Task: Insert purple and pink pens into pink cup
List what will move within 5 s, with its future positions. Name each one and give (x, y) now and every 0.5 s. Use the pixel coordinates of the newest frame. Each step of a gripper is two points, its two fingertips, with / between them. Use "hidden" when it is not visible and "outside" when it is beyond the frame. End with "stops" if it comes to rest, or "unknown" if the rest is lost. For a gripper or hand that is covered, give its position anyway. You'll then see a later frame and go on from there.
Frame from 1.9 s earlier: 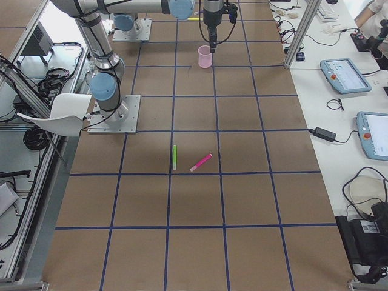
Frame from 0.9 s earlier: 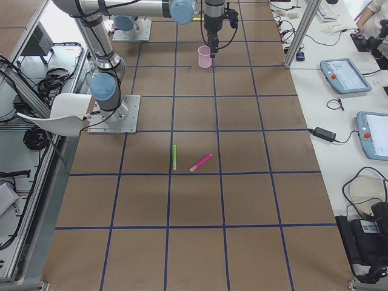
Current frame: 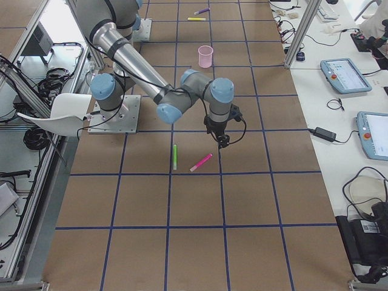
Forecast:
pink pen: (201, 162) (201, 162) (201, 162) (202, 162) (206, 151) (214, 100) (220, 52) (214, 41) (210, 37) (210, 43) (207, 49)
right gripper: (224, 147)/(220, 144) (219, 152)/(216, 148) (215, 156)/(212, 152) (213, 159)/(209, 155) (216, 146)/(213, 143) (223, 94)/(220, 92) (229, 45)/(226, 43) (221, 34)/(219, 32) (216, 30)/(215, 28) (217, 36)/(215, 34) (217, 40)/(215, 38)

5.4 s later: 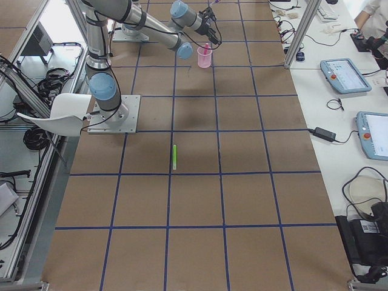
purple pen: hidden hidden hidden hidden (208, 47) (207, 49) (206, 52) (205, 56) stops
right gripper: (218, 43)/(215, 41) (223, 49)/(221, 47) (228, 56)/(226, 52) (224, 56)/(223, 52) (219, 54)/(219, 51) stops

